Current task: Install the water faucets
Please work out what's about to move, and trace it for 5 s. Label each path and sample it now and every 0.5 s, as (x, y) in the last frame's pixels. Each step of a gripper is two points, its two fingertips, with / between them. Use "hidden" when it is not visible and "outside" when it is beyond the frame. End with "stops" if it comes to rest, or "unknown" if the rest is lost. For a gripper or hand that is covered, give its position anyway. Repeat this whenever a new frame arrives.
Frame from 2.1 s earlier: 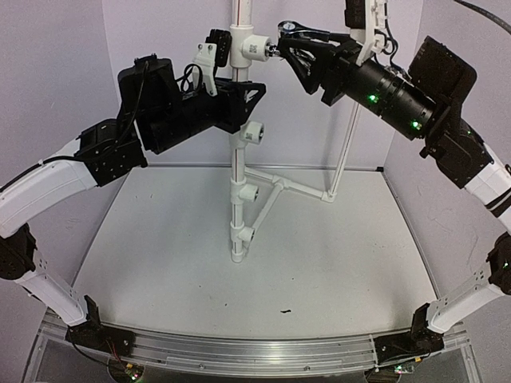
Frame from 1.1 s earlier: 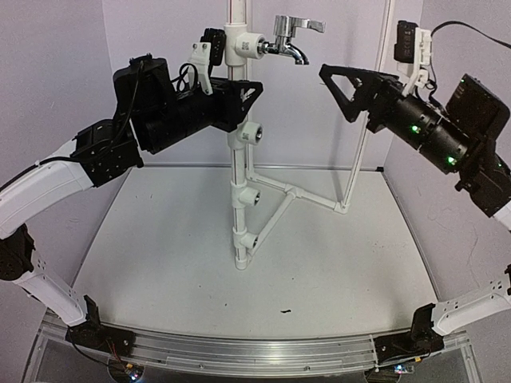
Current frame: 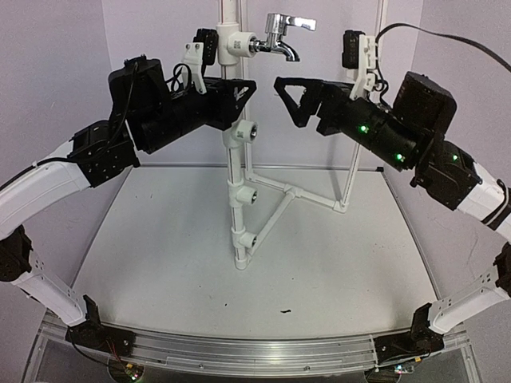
chrome faucet: (280, 37) (281, 36) (290, 40) (287, 44) (282, 42) (286, 44) (291, 49) (290, 53) (291, 59) (287, 65) (287, 68)
left gripper: (255, 84)/(244, 81) (256, 84)/(244, 81) (262, 85)/(250, 81) (258, 86)/(246, 82) (255, 85)/(243, 81) (258, 85)/(246, 81) (264, 90)/(252, 84) stops
right gripper: (274, 85)/(278, 79) (264, 53)/(269, 47) (276, 35)/(280, 39) (316, 37)/(328, 67) (318, 89)/(348, 69) (282, 101)/(310, 43) (265, 77)/(284, 31) (267, 71)/(285, 36) (279, 72)/(297, 59) (269, 70)/(277, 64) (357, 70)/(375, 46)

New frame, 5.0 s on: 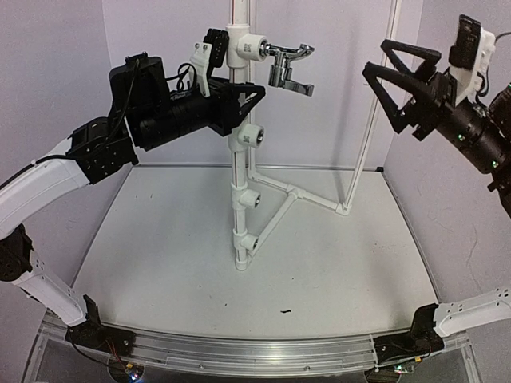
chrome faucet: (287, 68) (288, 68) (288, 68) (288, 67) (287, 65) (287, 60) (290, 50) (290, 43) (288, 41) stops
white pipe frame: (276, 139) (277, 139) (277, 139) (277, 139) (276, 138) (272, 137) (264, 134) (259, 133) (259, 135) stops
right gripper: (363, 70)/(382, 45) (314, 108)/(326, 62) (283, 111)/(293, 61) (269, 91)/(277, 50) (260, 78)/(265, 49) (256, 70)/(263, 45) (261, 50)/(273, 31) (264, 42)/(279, 25) (263, 48)/(279, 26) (262, 53)/(279, 27) (267, 56)/(278, 40)

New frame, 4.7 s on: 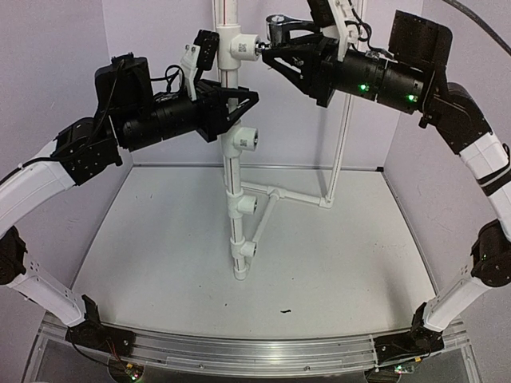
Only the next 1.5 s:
chrome faucet: (286, 38) (289, 39) (299, 39) (304, 39)
left gripper: (258, 96)/(247, 89) (259, 96)/(248, 89) (260, 112)/(247, 105) (237, 148)/(227, 143)
right gripper: (262, 55)/(279, 27) (270, 56)/(277, 48) (370, 132)/(374, 124) (367, 164)/(370, 157)

